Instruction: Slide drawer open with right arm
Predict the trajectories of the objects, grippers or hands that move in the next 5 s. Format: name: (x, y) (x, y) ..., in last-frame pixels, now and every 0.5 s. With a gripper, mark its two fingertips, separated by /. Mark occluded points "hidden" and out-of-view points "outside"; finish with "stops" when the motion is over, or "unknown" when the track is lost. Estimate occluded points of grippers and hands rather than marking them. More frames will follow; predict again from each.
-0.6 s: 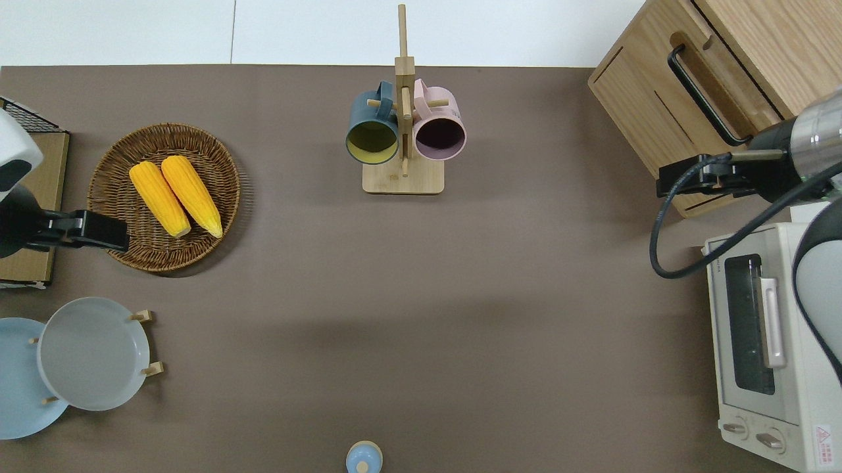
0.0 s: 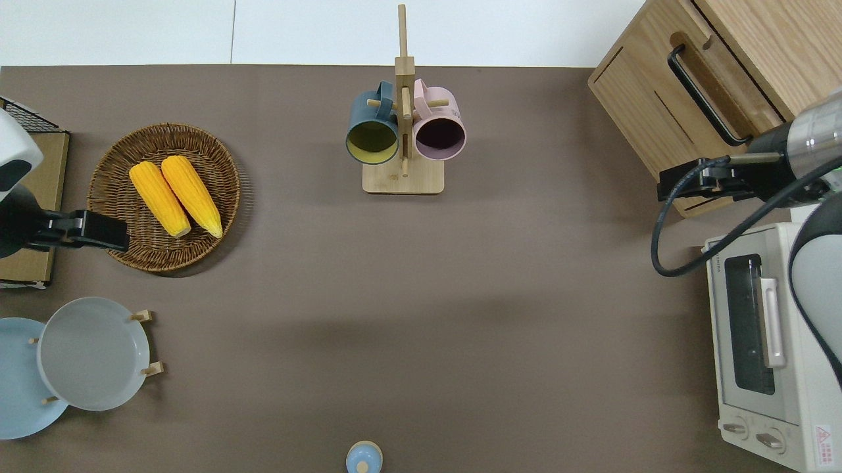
wooden drawer with black handle: (793, 51) (793, 51) (793, 51) (793, 51) (793, 51) (793, 51) (793, 51) (793, 51) (793, 51) (791, 53) (770, 65)
right gripper: (659, 177)/(658, 193) (659, 181)/(658, 196) (657, 185)/(657, 199) (641, 188)/(643, 201) (645, 164)/(648, 176) (701, 81)/(708, 93) (697, 78)/(704, 88) (721, 68)/(727, 78) (719, 73)/(725, 82) (710, 88)/(717, 98) (687, 102)/(694, 111)

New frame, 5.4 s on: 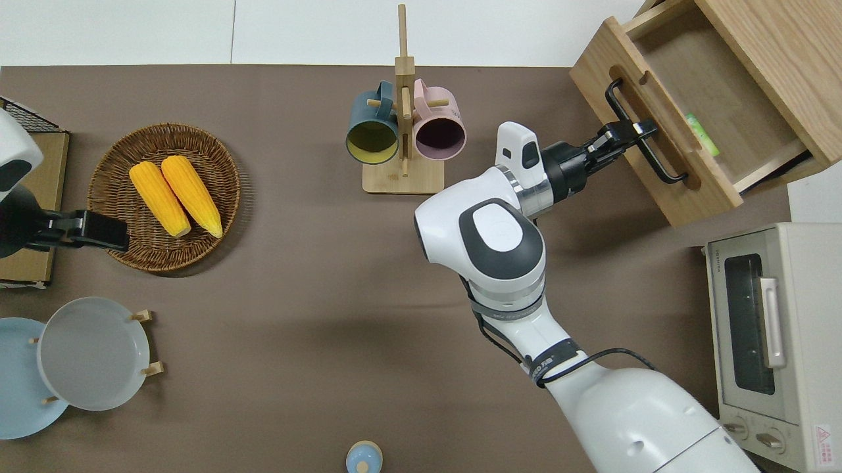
wooden drawer with black handle: (734, 85) (692, 110) (670, 123) (662, 128) (658, 132) stops
right gripper: (650, 124)/(655, 133) (605, 149)/(610, 158) (582, 162)/(587, 171) (572, 164)/(577, 174) (563, 162)/(568, 171) (549, 169)/(555, 178) (528, 195)/(533, 205) (521, 218)/(526, 229) (543, 235)/(549, 250) (578, 230)/(578, 245) (647, 194)/(647, 212)

